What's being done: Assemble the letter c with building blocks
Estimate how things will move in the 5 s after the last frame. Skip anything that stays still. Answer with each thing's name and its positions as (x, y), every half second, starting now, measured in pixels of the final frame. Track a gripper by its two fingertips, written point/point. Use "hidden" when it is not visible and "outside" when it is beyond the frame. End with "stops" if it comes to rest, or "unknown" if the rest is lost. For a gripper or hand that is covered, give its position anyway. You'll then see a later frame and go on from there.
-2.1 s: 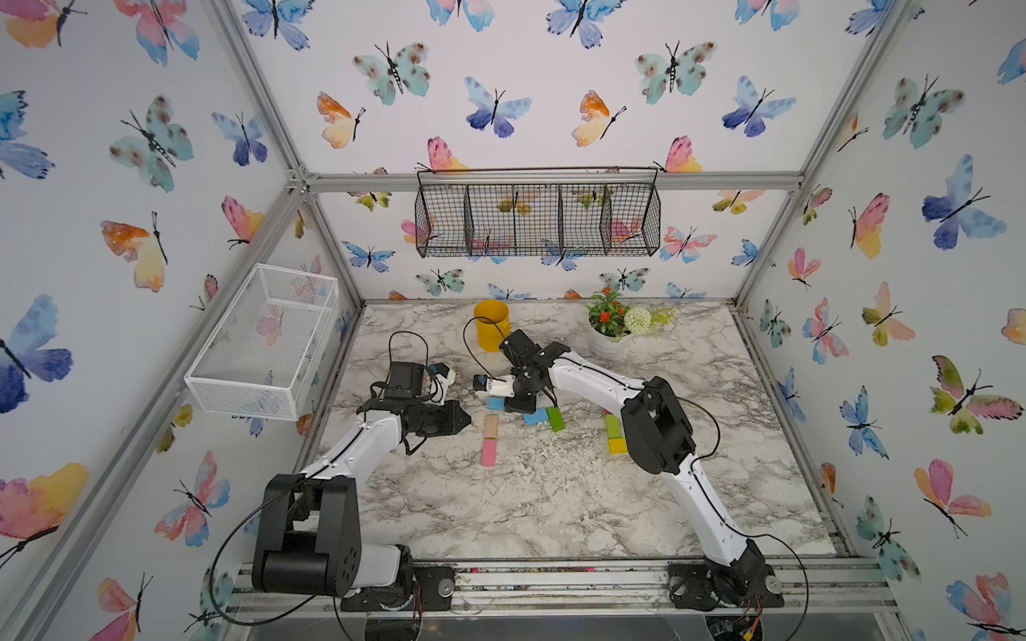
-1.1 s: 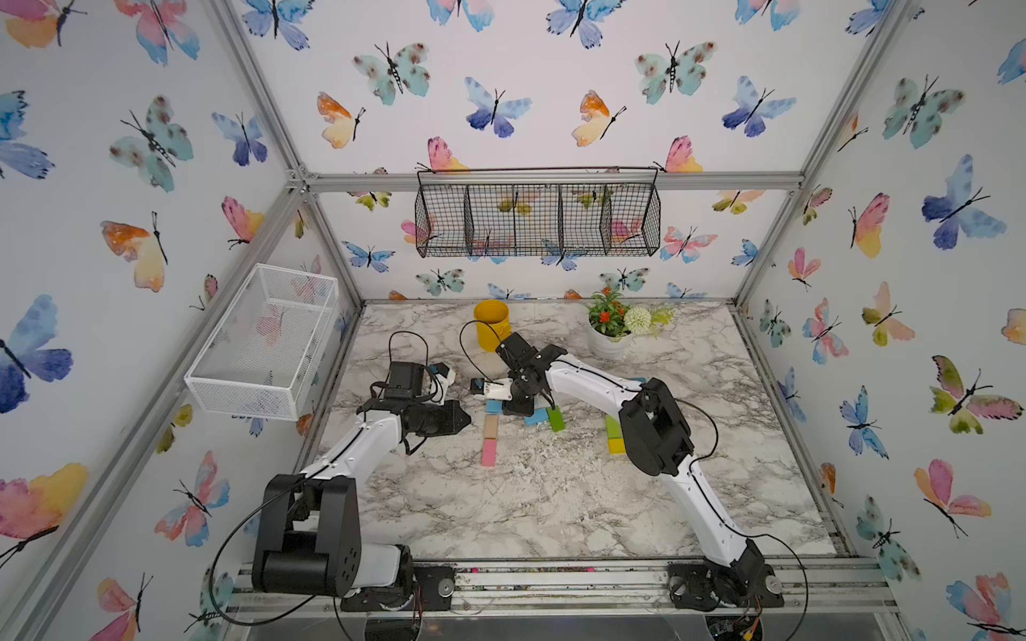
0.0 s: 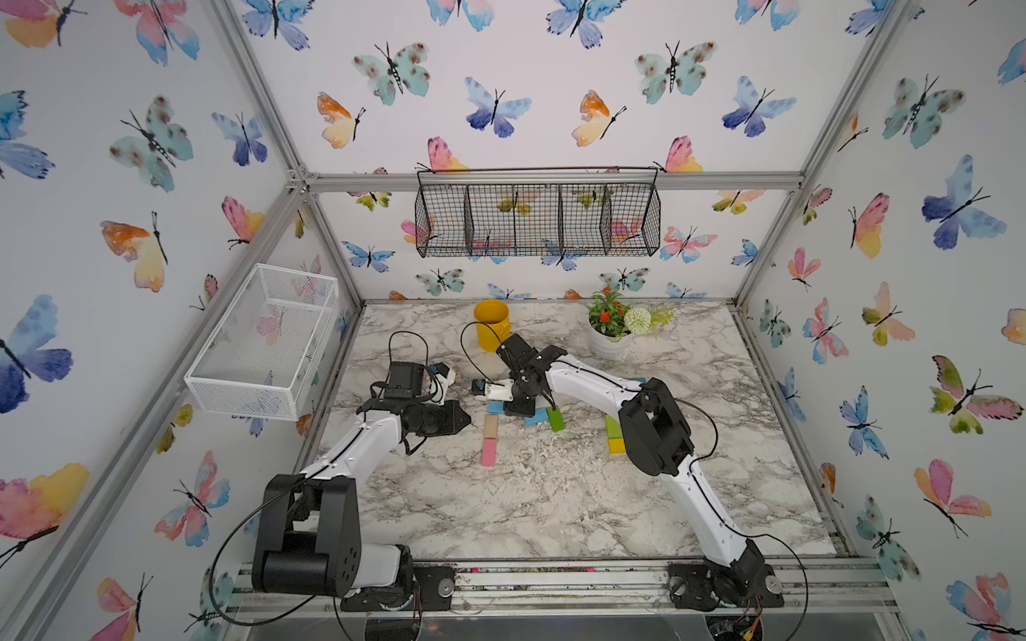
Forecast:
robot's right gripper: (504, 411)/(505, 401) (503, 413)/(504, 403) (503, 415)/(504, 403) (501, 418)/(502, 401) (498, 405)/(504, 384) (504, 386)/(518, 370) (515, 389)/(532, 375) (517, 395)/(533, 383) (518, 397)/(531, 387) stops

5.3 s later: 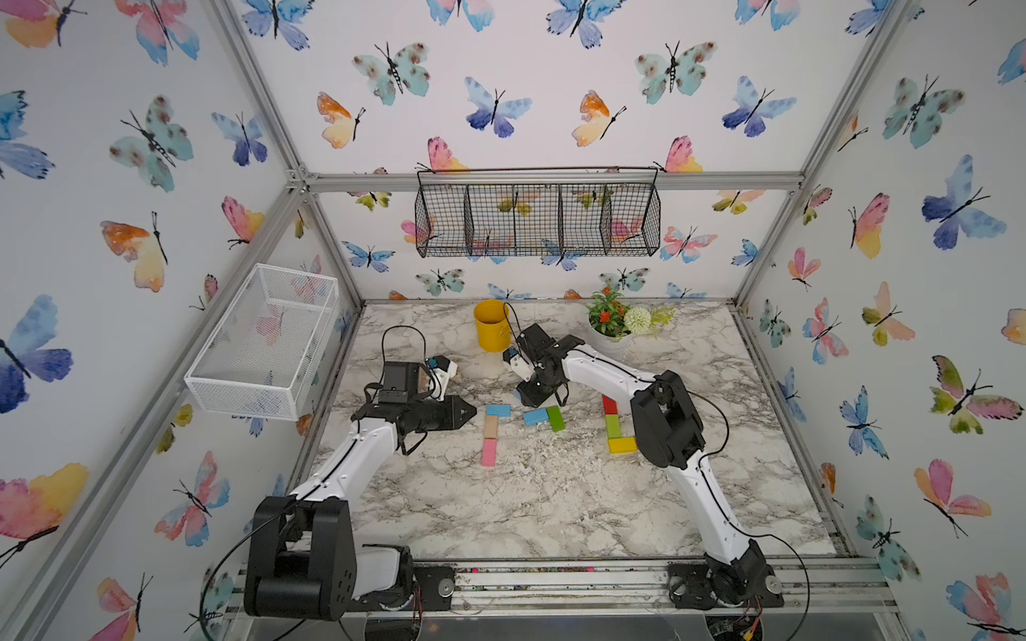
pale blue block: (529, 397) (529, 396) (515, 436) (517, 446) (517, 457) (504, 471) (499, 475) stops
robot's left gripper: (471, 411)/(476, 411) (467, 419)/(472, 418) (461, 421)/(467, 421) (463, 422)/(469, 421) (454, 452)/(460, 450) (451, 473)/(458, 471) stops
robot's right gripper: (522, 399)/(529, 393) (527, 400)/(533, 393) (519, 442)/(522, 432) (522, 455)/(525, 444) (520, 462)/(522, 451) (507, 479)/(509, 467) (501, 479)/(504, 468) (501, 485)/(504, 473) (499, 485)/(501, 474) stops

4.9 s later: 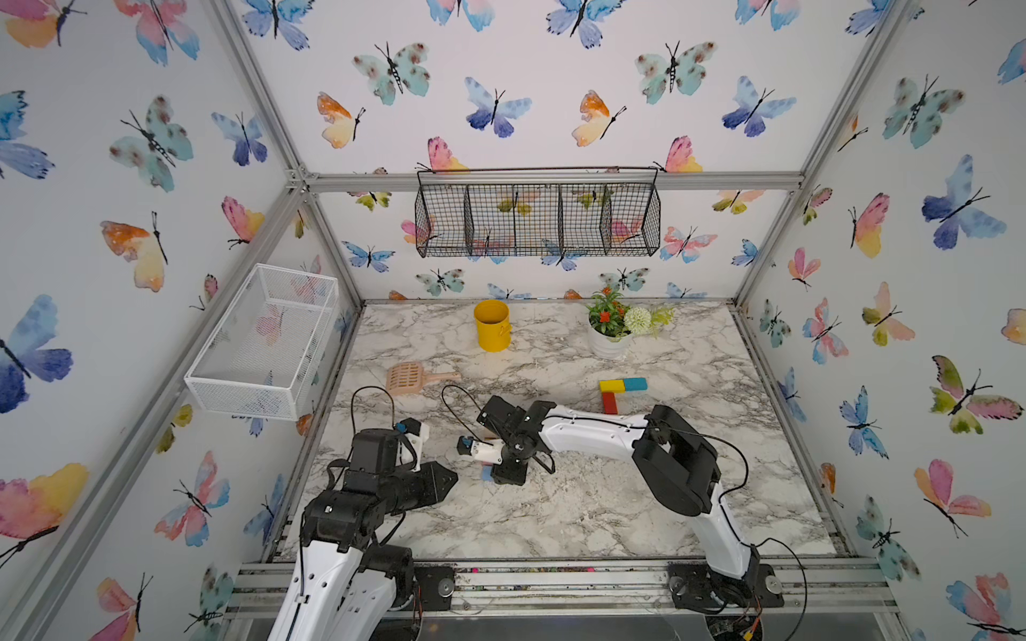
robot's left gripper: (450, 480)/(458, 478) (450, 479)/(457, 478) (450, 479)/(457, 478) (451, 476)/(459, 474) (457, 466)/(464, 463) (458, 460)/(463, 458) (463, 454)/(469, 452) stops
robot's right gripper: (495, 482)/(497, 468) (495, 479)/(498, 465) (495, 483)/(498, 464) (495, 474)/(502, 452) (518, 437)/(531, 422) (537, 415)/(553, 405) (535, 422)/(543, 404) (526, 418)/(531, 397) (526, 423)/(532, 399) (528, 427)/(532, 406) (529, 423)/(532, 409)

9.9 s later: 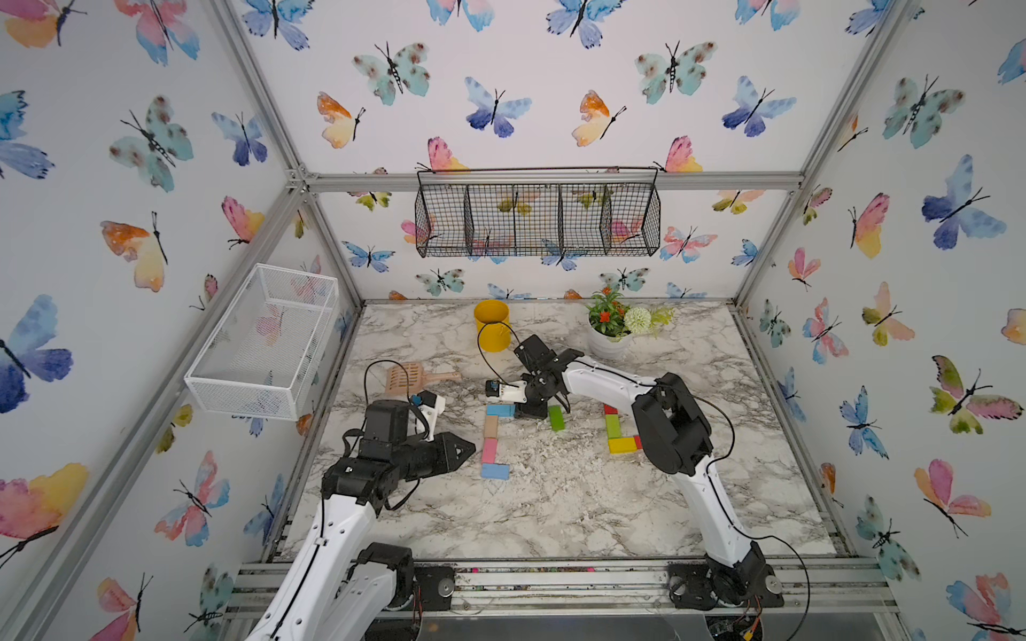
robot's right gripper: (513, 414)/(514, 403) (511, 418)/(512, 397) (513, 405)/(521, 383) (523, 392)/(540, 379) (544, 396)/(565, 390) (543, 402)/(565, 398) (541, 409)/(562, 405) (547, 413)/(563, 410) (551, 414)/(562, 411) (550, 417)/(560, 412) (543, 429)/(550, 421)

